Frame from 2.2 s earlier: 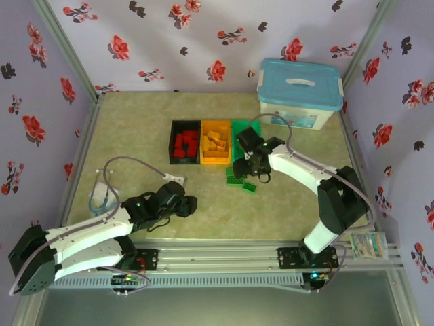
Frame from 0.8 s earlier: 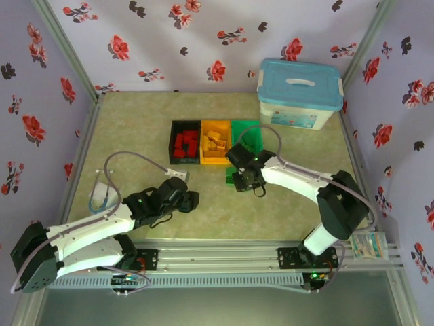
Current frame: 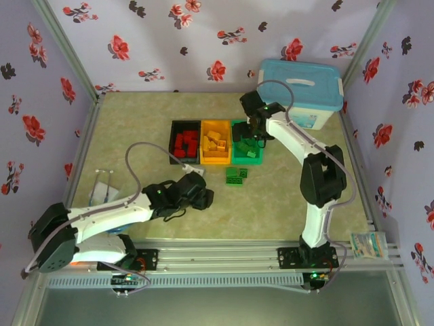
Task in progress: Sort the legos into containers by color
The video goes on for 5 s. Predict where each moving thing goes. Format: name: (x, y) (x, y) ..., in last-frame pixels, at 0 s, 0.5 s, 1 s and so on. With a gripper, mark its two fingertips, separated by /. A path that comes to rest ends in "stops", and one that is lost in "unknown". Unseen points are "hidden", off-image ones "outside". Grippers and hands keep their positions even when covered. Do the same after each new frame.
long green lego brick: (235, 181) (235, 181) hidden hidden hidden hidden hidden hidden hidden (244, 149) hidden
robot's left gripper: (195, 190)/(210, 194) (210, 184)/(227, 188) (223, 181)/(240, 186) (225, 178)/(242, 183) (226, 178)/(242, 182) (230, 181)/(237, 183) (231, 181)/(236, 182) (242, 150)/(247, 151) (232, 136)/(248, 140) (204, 149)/(221, 152) (179, 170)/(196, 172)
robot's right gripper: (239, 138)/(262, 136) (253, 149)/(278, 149) (259, 153)/(285, 155) (265, 156)/(290, 159) (265, 158)/(291, 162) (266, 159)/(292, 162) (267, 159)/(292, 163) (278, 155)/(305, 161) (277, 159)/(303, 165) (247, 175)/(272, 174) (226, 172)/(247, 168)

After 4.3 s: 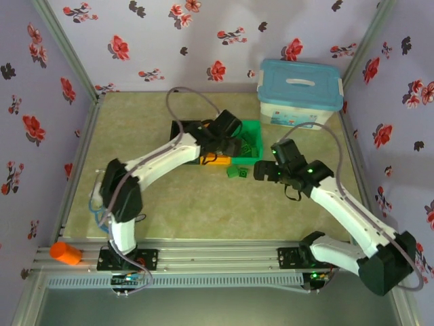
green lego block: (233, 172) (233, 172) (233, 172) (232, 172) (230, 174) (229, 175) hidden hidden (248, 143) hidden hidden
robot's left gripper: (218, 143)/(234, 147) (189, 164)/(206, 166) (169, 177)/(186, 177) (164, 180)/(181, 179) (164, 180)/(180, 180) (163, 180)/(180, 179) (163, 182)/(179, 181) (161, 181)/(177, 180) (157, 186)/(174, 186) stops
robot's right gripper: (260, 170)/(285, 172) (231, 173)/(254, 169) (219, 174)/(239, 169) (218, 176)/(237, 169) (220, 176)/(232, 171) (218, 175)/(233, 169) (221, 178)/(231, 174) (226, 161)/(234, 159) (248, 133)/(256, 133) (239, 140)/(260, 139) (239, 166)/(256, 165)

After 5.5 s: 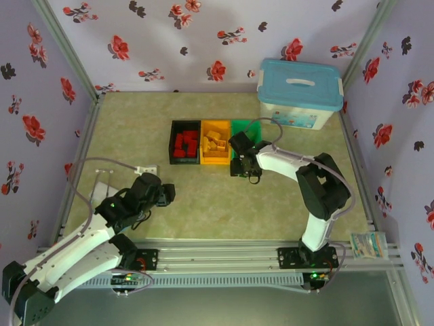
small square green lego brick: (243, 173) hidden hidden (251, 137) (252, 134) hidden (252, 134) stops
robot's left gripper: (154, 188)/(170, 187) (154, 188)/(170, 187) (152, 187)/(168, 186) (150, 184)/(166, 183) (144, 180)/(164, 179) (135, 160)/(163, 160) (125, 154)/(153, 155) (122, 164)/(148, 165) (120, 174)/(146, 174) (108, 179)/(135, 173) (104, 179)/(131, 170)
robot's right gripper: (236, 172)/(251, 171) (238, 174)/(244, 174) (241, 138)/(247, 138) (230, 130)/(252, 130) (239, 135)/(262, 135) (255, 131)/(281, 132) (279, 140)/(307, 142) (294, 162)/(321, 167) (299, 173)/(326, 179) (304, 172)/(330, 181) (312, 167)/(336, 179)

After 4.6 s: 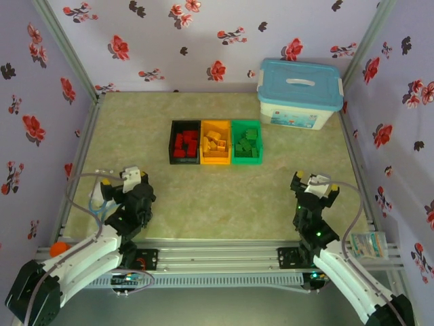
robot's left gripper: (107, 179)/(133, 172) (104, 178)/(130, 169) (105, 176)/(130, 167) (107, 173)/(132, 165) (104, 168)/(129, 159) (106, 165)/(131, 157) (107, 163)/(131, 155) (115, 157)/(140, 154) (115, 157)/(140, 153) (112, 152)/(136, 147) (118, 152)/(142, 150)
robot's right gripper: (305, 172)/(331, 182) (311, 167)/(336, 179) (310, 165)/(334, 176) (309, 164)/(332, 175) (308, 160)/(331, 171) (294, 153)/(318, 159) (293, 153)/(317, 159) (302, 143)/(325, 150) (297, 150)/(320, 156) (297, 149)/(320, 156) (294, 149)/(316, 154)

